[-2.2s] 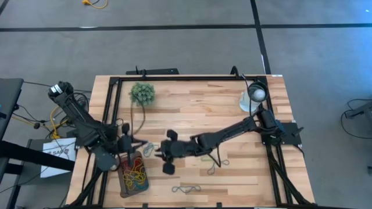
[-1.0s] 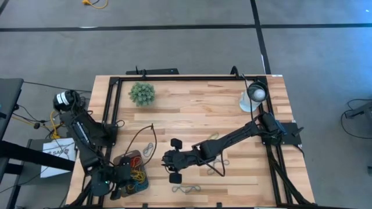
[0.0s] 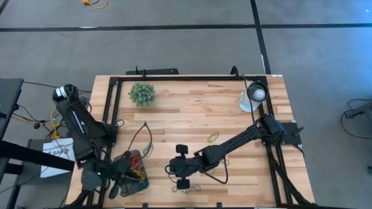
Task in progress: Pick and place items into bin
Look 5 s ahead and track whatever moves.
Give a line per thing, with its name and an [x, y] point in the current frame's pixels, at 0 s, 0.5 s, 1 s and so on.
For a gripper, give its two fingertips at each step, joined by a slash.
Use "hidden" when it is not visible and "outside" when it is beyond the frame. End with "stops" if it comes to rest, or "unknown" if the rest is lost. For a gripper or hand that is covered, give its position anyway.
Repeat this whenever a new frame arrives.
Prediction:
blue rubber band: [148, 150] [148, 150] hidden hidden hidden hidden hidden hidden hidden [142, 171] hidden
robot's left gripper: [141, 179]/[140, 182] [154, 139]/[155, 141] [154, 137]/[155, 139] [152, 142]/[153, 144] [151, 143]/[152, 145] [150, 144]/[150, 146] [152, 146]/[153, 148] [156, 145]/[156, 145] [150, 161]/[150, 161] [127, 178]/[127, 178] [124, 194]/[124, 194]
robot's right gripper: [171, 170]/[171, 166] [185, 147]/[185, 144] [207, 119]/[208, 115] [208, 138]/[209, 135] [208, 138]/[210, 135] [209, 139]/[210, 137] [208, 138]/[210, 135] [208, 135]/[209, 133] [209, 135]/[210, 132] [210, 134]/[212, 132] [210, 130]/[211, 127]

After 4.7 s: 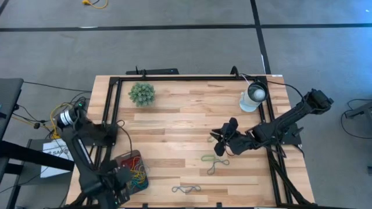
robot's left gripper: [126, 182]/[126, 182] [128, 190]/[128, 190] [134, 186]/[134, 186] [140, 189]/[140, 189] [143, 188]/[143, 188] [143, 183]/[143, 188] [149, 176]/[149, 182] [148, 174]/[148, 180] [154, 158]/[155, 163] [163, 156]/[165, 161] [165, 156]/[166, 161]
robot's right gripper: [210, 133]/[212, 131] [209, 127]/[211, 125] [209, 124]/[211, 122] [209, 126]/[210, 124] [209, 128]/[210, 126] [209, 128]/[210, 126] [202, 136]/[203, 134] [205, 145]/[206, 143] [221, 163]/[222, 160] stops

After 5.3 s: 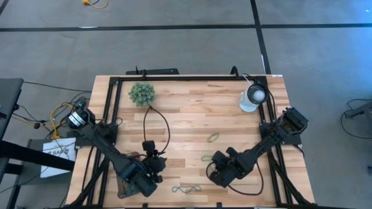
blue rubber band: hidden [188, 160] [179, 157] hidden hidden [177, 160] hidden [147, 174] [136, 183] stops
robot's left gripper: [166, 152]/[167, 157] [174, 149]/[175, 155] [178, 155]/[178, 161] [178, 153]/[178, 158] [177, 154]/[177, 155] [168, 151]/[168, 151] [157, 155]/[157, 155] [133, 176]/[133, 176] [125, 183]/[125, 183] [129, 179]/[129, 179] [132, 180]/[133, 186]
robot's right gripper: [216, 165]/[216, 165] [194, 157]/[194, 157] [179, 154]/[180, 154] [178, 156]/[178, 156] [176, 157]/[176, 157] [180, 161]/[180, 161] [184, 162]/[184, 158] [185, 160]/[187, 154] [185, 160]/[187, 154] [185, 159]/[187, 153] [181, 152]/[183, 146]

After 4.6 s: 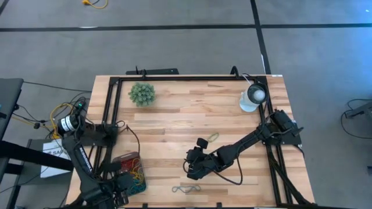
blue rubber band: [187, 189] [187, 189] [187, 189] [187, 189] [186, 189] [177, 176] [172, 164] [173, 158] [171, 156] [168, 160] [167, 162]
robot's left gripper: [129, 180]/[129, 180] [133, 180]/[134, 186] [146, 175]/[146, 181] [161, 168]/[161, 174] [164, 161]/[166, 167] [164, 160]/[167, 165] [167, 155]/[169, 160] [167, 154]/[169, 160] [167, 154]/[169, 160] [167, 156]/[169, 161] [167, 157]/[168, 160]
robot's right gripper: [185, 158]/[186, 153] [181, 153]/[182, 147] [186, 184]/[185, 179] [177, 187]/[177, 182] [179, 190]/[179, 184] [177, 181]/[177, 181] [170, 164]/[170, 164] [174, 158]/[174, 158] [171, 159]/[171, 159] [169, 162]/[169, 162] [169, 162]/[169, 162]

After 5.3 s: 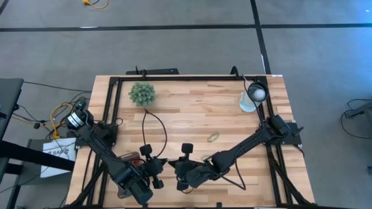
blue rubber band: [167, 162] [169, 164] [166, 172] [152, 184] [135, 189] [131, 187] [132, 186] [134, 186] hidden hidden hidden
robot's left gripper: [167, 159]/[168, 159] [167, 161]/[167, 161] [168, 173]/[168, 173] [152, 187]/[152, 187] [124, 183]/[124, 183] [126, 178]/[126, 178] [128, 168]/[128, 168] [135, 183]/[135, 183] [138, 183]/[138, 184] [141, 178]/[142, 182] [147, 167]/[148, 171]
robot's right gripper: [169, 162]/[169, 162] [173, 168]/[173, 168] [181, 167]/[181, 165] [182, 165]/[183, 160] [184, 162]/[185, 157] [183, 162]/[184, 157] [183, 162]/[184, 157] [182, 162]/[183, 157] [182, 162]/[183, 157] [185, 164]/[186, 159] [207, 155]/[209, 151]

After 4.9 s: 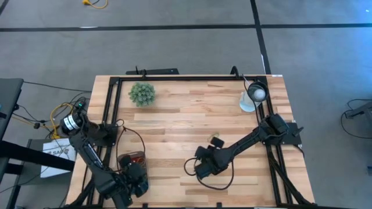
green rubber band: hidden hidden hidden [171, 156] [165, 150] [161, 149] [161, 151] [161, 151] [159, 153] hidden hidden
robot's left gripper: [145, 169]/[146, 173] [150, 166]/[152, 169] [155, 163]/[157, 167] [156, 160]/[158, 163] [150, 153]/[151, 154] [156, 152]/[157, 154] [158, 147]/[159, 149] [158, 147]/[159, 149] [158, 148]/[158, 148] [152, 158]/[152, 158] [133, 168]/[133, 168]
robot's right gripper: [205, 155]/[207, 151] [208, 156]/[209, 153] [203, 151]/[204, 151] [174, 156]/[174, 156] [163, 150]/[163, 150] [162, 144]/[162, 144] [163, 150]/[163, 150] [162, 150]/[162, 150] [162, 152]/[163, 151] [176, 152]/[178, 149] [185, 151]/[187, 148]

